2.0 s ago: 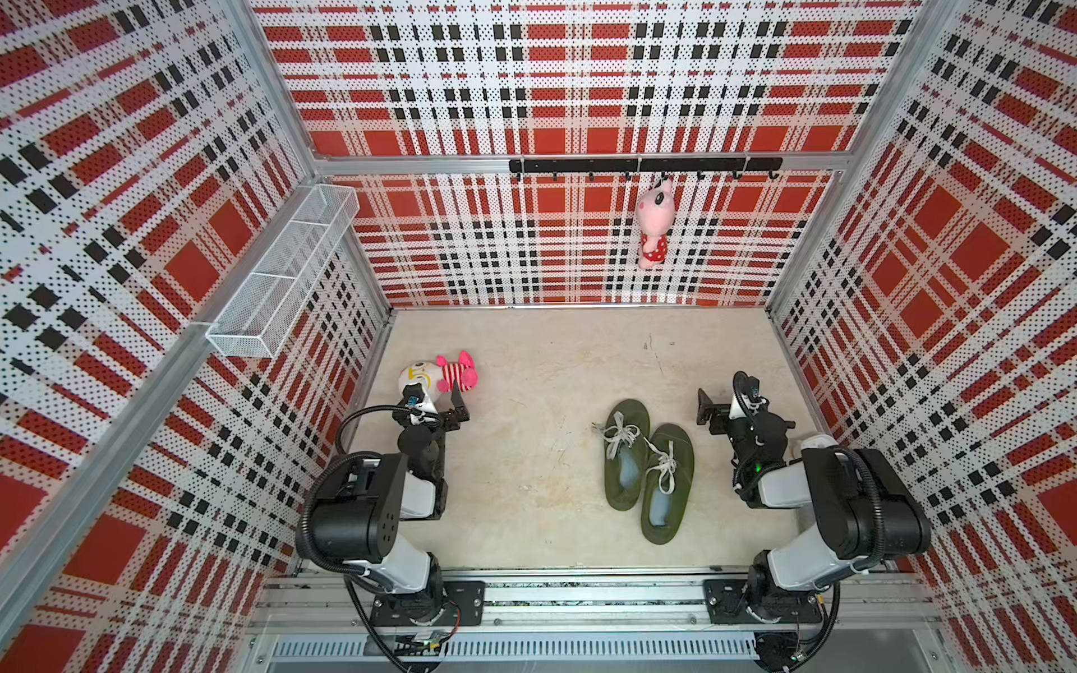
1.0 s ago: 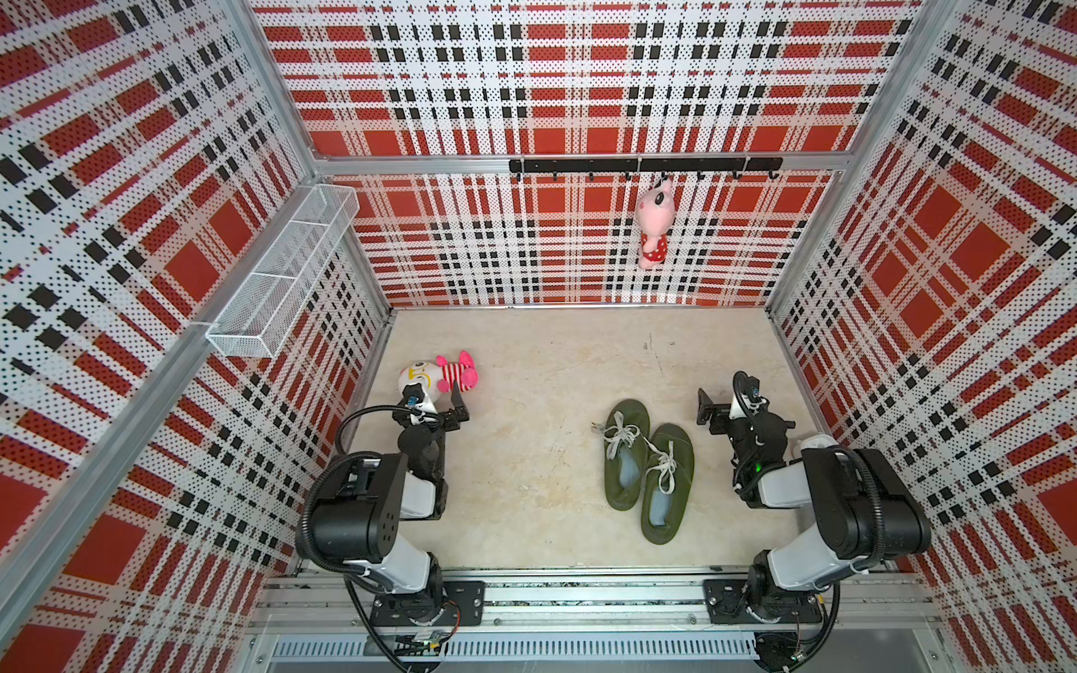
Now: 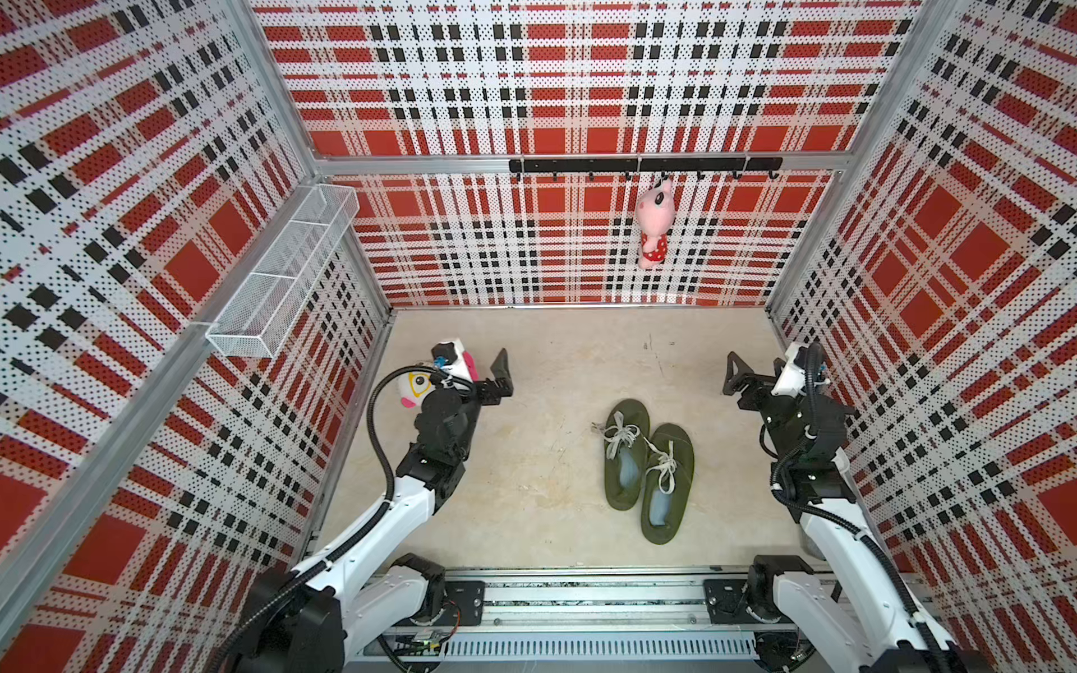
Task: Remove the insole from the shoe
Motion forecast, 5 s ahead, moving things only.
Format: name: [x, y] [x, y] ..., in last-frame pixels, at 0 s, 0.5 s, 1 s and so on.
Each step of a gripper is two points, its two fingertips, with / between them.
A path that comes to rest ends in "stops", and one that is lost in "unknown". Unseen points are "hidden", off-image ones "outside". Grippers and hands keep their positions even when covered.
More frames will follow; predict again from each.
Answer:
olive green shoe with laces: [626, 453] [626, 453] [626, 453] [626, 454] [625, 453] [609, 446] [551, 408] [549, 426] stops
light blue insole: [628, 458] [628, 458] [628, 458] [628, 458] [625, 457] [609, 450] [551, 412] [549, 429] stops
robot's left gripper: [462, 355]/[506, 352] [585, 402]/[627, 414] [602, 433]/[638, 442] [616, 439]/[643, 445] [624, 439]/[637, 442] [607, 433]/[610, 433] [544, 396]/[547, 395] [544, 415]/[547, 415] [539, 396]/[554, 396] [488, 390]/[509, 384] [511, 416]/[527, 402]
robot's right gripper: [730, 355]/[773, 361] [717, 359]/[754, 370] [717, 365]/[752, 378] [718, 368]/[754, 381] [719, 369]/[754, 382] [719, 369]/[755, 383] [701, 374]/[735, 383] [659, 377]/[692, 381] [624, 389]/[656, 387] [572, 409]/[605, 397] [555, 430]/[585, 420]

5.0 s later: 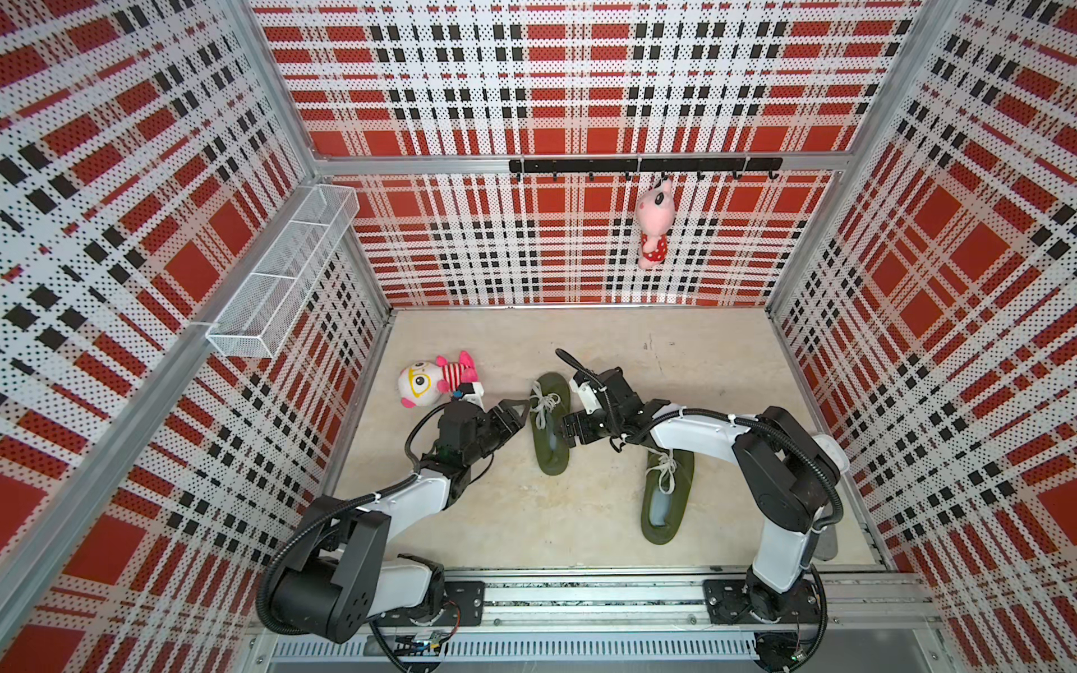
robot's left gripper: [512, 418]/[527, 403] [512, 426]/[518, 405] [522, 408]/[525, 394] [517, 386]/[517, 385] [517, 325]/[518, 324] [516, 298]/[517, 298] [517, 286]/[518, 285] [461, 338]/[475, 329] [520, 409]/[538, 406] [532, 409]/[548, 407] [536, 408]/[537, 408]
robot's right gripper: [555, 431]/[585, 420] [554, 431]/[585, 421] [553, 434]/[584, 424] [554, 436]/[586, 427] [557, 441]/[589, 431] [557, 441]/[589, 431] [556, 441]/[587, 431] [558, 414]/[583, 401] [548, 401]/[567, 392] [553, 410]/[572, 401] [553, 410]/[571, 401]

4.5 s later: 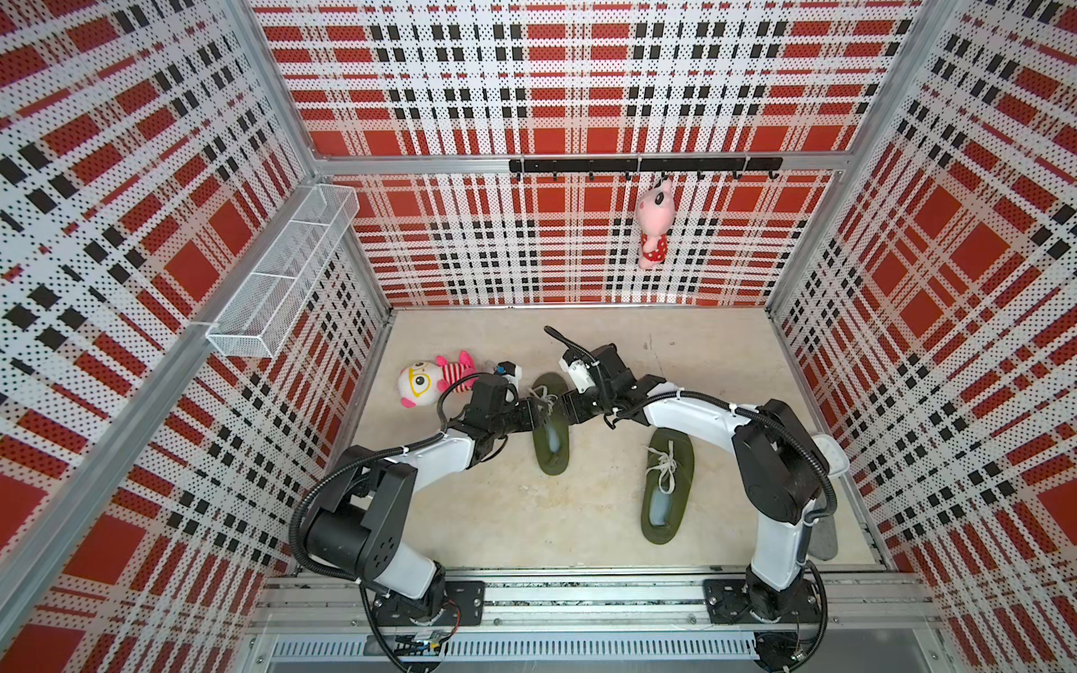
robot's left gripper: [532, 409]/[548, 407] [536, 408]/[537, 408] [514, 395]/[515, 395] [504, 397]/[505, 396] [503, 397]/[505, 396] [496, 401]/[502, 400] [500, 406]/[515, 404] [531, 418]/[542, 418] [531, 406]/[543, 404] [537, 398]/[543, 398] [534, 400]/[535, 400]
robot's right gripper: [553, 410]/[572, 401] [553, 410]/[571, 401] [538, 395]/[550, 388] [538, 399]/[546, 395] [537, 404]/[543, 401] [541, 400]/[542, 400] [540, 394]/[541, 393] [540, 396]/[541, 395] [541, 396]/[542, 396] [543, 398]/[544, 398] [582, 403]/[583, 403]

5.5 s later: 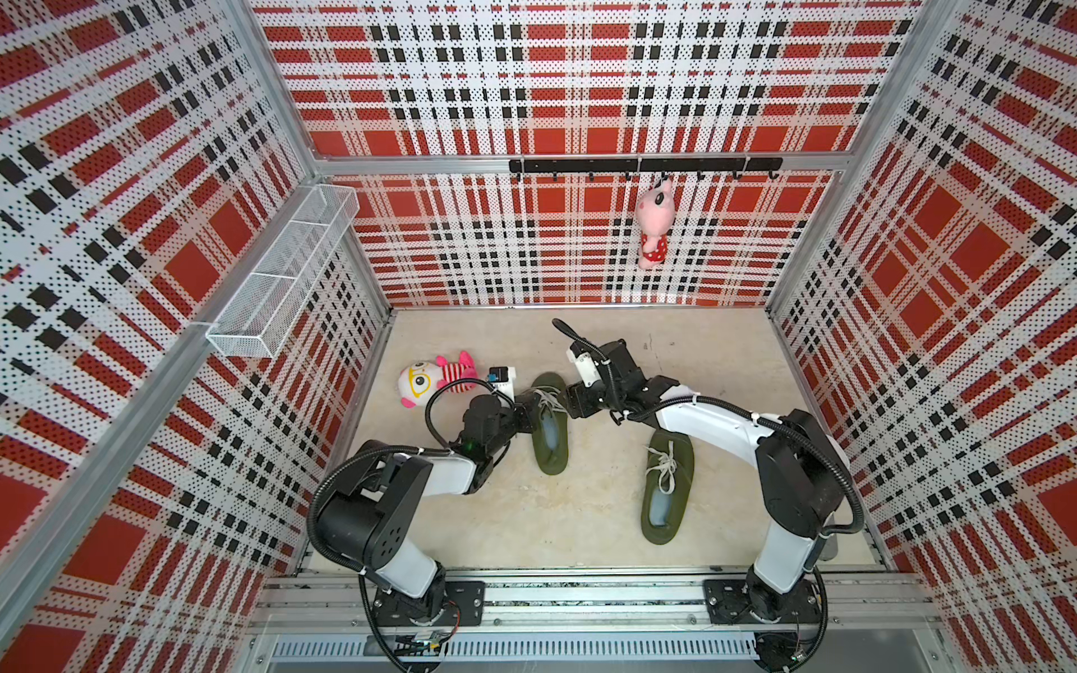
robot's left gripper: [539, 396]/[540, 396] [539, 395]/[540, 395] [539, 395]/[540, 395] [532, 399]/[533, 399] [498, 408]/[516, 404] [521, 439]/[544, 437] [523, 429]/[542, 427] [522, 424]/[523, 424] [519, 430]/[526, 429] [504, 395]/[523, 389] [532, 379]/[548, 371]
robot's right gripper: [557, 400]/[579, 389] [541, 401]/[563, 389] [546, 364]/[573, 357] [593, 305]/[624, 307] [614, 359]/[649, 355] [544, 434]/[572, 420] [548, 431]/[573, 421] [574, 417]/[578, 416] [579, 429]/[580, 428] stops

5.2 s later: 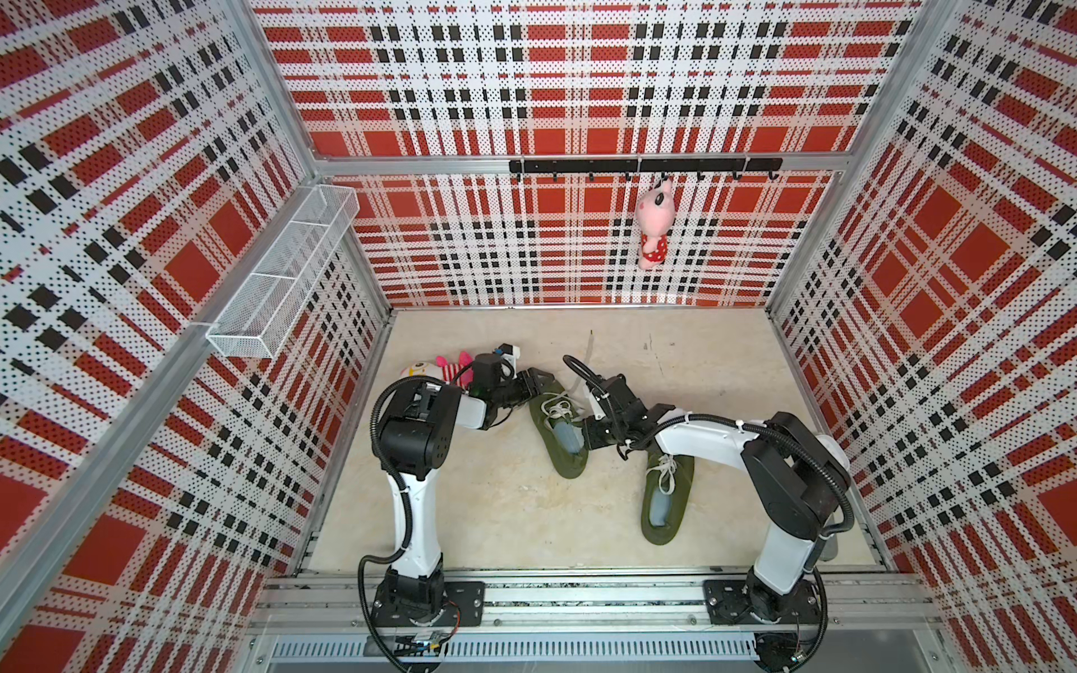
robot's left gripper: [539, 384]/[553, 377] [543, 382]/[550, 379] [548, 369]/[557, 369] [553, 368]/[561, 369] stops
robot's right gripper: [585, 431]/[586, 430] [585, 431]/[587, 430] [597, 426]/[608, 423] [578, 448]/[579, 447] [579, 436]/[586, 435] [577, 437]/[589, 434] [579, 437]/[592, 434] [578, 439]/[587, 436] stops

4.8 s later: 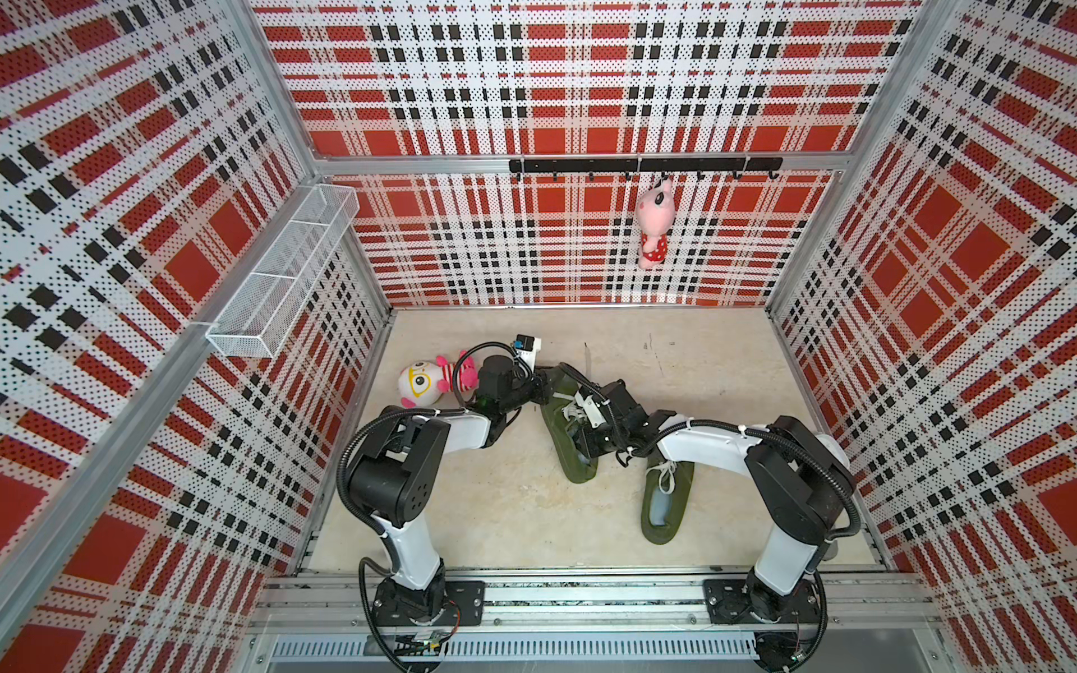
olive green shoe with laces: [569, 424] [572, 420] [567, 410] [564, 413] [564, 418] [564, 419] [564, 419] [562, 421] [552, 414] [527, 395] [517, 402]
light blue insole: [572, 427] [575, 425] [573, 417] [571, 421] [570, 426] [570, 427] [572, 428] [577, 436] [581, 444] [597, 429] [609, 376]
robot's left gripper: [557, 371]/[566, 373] [562, 367]/[571, 370] [556, 349]/[567, 355] [551, 355]/[562, 360] [553, 363]/[563, 367] [552, 362]/[562, 367] [550, 362]/[561, 367] [546, 363]/[557, 366] [535, 358]/[546, 361] [501, 344]/[512, 345] [473, 344]/[484, 345]
robot's right gripper: [575, 442]/[583, 439] [584, 438]/[585, 438] [579, 418]/[580, 418] [586, 424]/[592, 425] [588, 442]/[601, 435] [580, 459]/[588, 453] [590, 462]/[591, 462] [605, 469]/[605, 469] [615, 476]/[616, 475] [629, 471]/[630, 471] [648, 421]/[649, 421]

